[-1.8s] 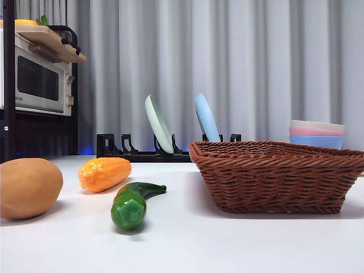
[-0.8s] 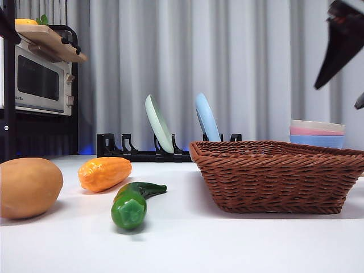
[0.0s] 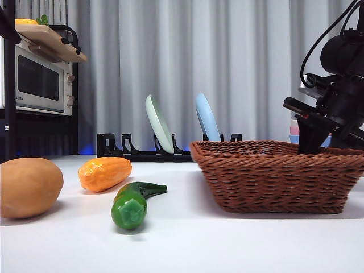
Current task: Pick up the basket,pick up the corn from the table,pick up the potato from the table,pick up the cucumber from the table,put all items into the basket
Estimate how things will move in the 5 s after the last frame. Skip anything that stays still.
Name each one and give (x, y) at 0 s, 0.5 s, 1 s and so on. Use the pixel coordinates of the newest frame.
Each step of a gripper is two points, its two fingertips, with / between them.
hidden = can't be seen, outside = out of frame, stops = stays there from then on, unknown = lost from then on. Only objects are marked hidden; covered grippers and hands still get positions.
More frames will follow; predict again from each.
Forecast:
brown wicker basket: (280, 176) (289, 125) (296, 61) (296, 61) (266, 71) (238, 81) (239, 80) (241, 80) (241, 80) (241, 80) (237, 80)
orange-yellow toy corn: (105, 174) (105, 174) (105, 174) (107, 161) (162, 97) (221, 49) (225, 76) (212, 78) (212, 78) (212, 78) (207, 77)
tan potato: (25, 188) (25, 188) (25, 188) (25, 188) (25, 188) (25, 188) (25, 188) (25, 188) (25, 188) (30, 122) (35, 59)
left gripper: (0, 71)/(20, 42) (32, 93)/(73, 66) (94, 152)/(130, 144) (97, 159)/(122, 160) (150, 94)/(180, 93) (204, 44)/(241, 39) (202, 60)/(252, 53) (0, 20)/(44, 14) (9, 127)/(70, 115) (11, 104)/(65, 95) (11, 61)/(55, 56)
right gripper: (299, 166)/(310, 169) (309, 109)/(319, 113) (324, 45)/(334, 49) (324, 44)/(335, 48) (292, 56)/(302, 59) (261, 67)/(272, 70) (264, 63)/(274, 65) stops

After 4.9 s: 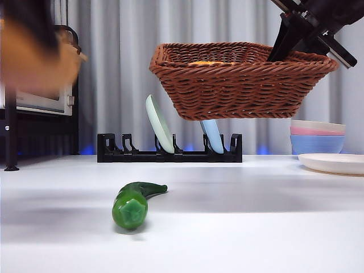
brown wicker basket: (241, 80) (225, 79) (222, 83) (234, 84) (260, 82) (264, 82) (262, 83) (253, 85) (217, 81) (214, 117) (208, 175)
orange-yellow toy corn: (212, 78) (192, 76) (190, 81) (204, 84) (232, 83) (238, 84) (235, 84) (220, 84) hidden hidden (185, 173)
tan potato: (35, 59) hidden (187, 48) (203, 65) (229, 65) (237, 67) (235, 67) (223, 68) (187, 57) (191, 96) (191, 157)
green pepper-shaped cucumber: (134, 203) (134, 203) (134, 203) (134, 203) (134, 203) (135, 204) (136, 210) hidden (177, 40) hidden hidden
left gripper: (11, 61)/(55, 56) outside (164, 60)/(215, 50) (138, 62)/(188, 37) (93, 82)/(150, 50) (105, 198)/(161, 198) (126, 209)/(150, 219) outside (162, 47)/(176, 42) (157, 61)/(191, 50) outside
right gripper: (267, 63)/(277, 65) (253, 61)/(263, 64) (251, 63)/(261, 65) (261, 65)/(271, 67) (285, 67)/(294, 70) (289, 69)/(299, 71) (287, 69)/(297, 71) (278, 68)/(289, 71) (246, 63)/(257, 65) (245, 97)/(256, 100) (238, 146)/(262, 155)

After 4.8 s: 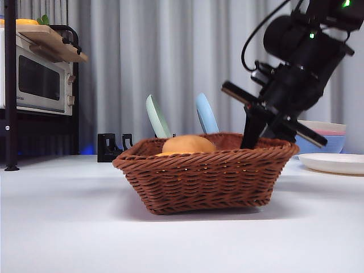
right gripper: (241, 157)/(252, 159) (233, 127)/(278, 148) outside outside outside outside outside outside outside outside outside

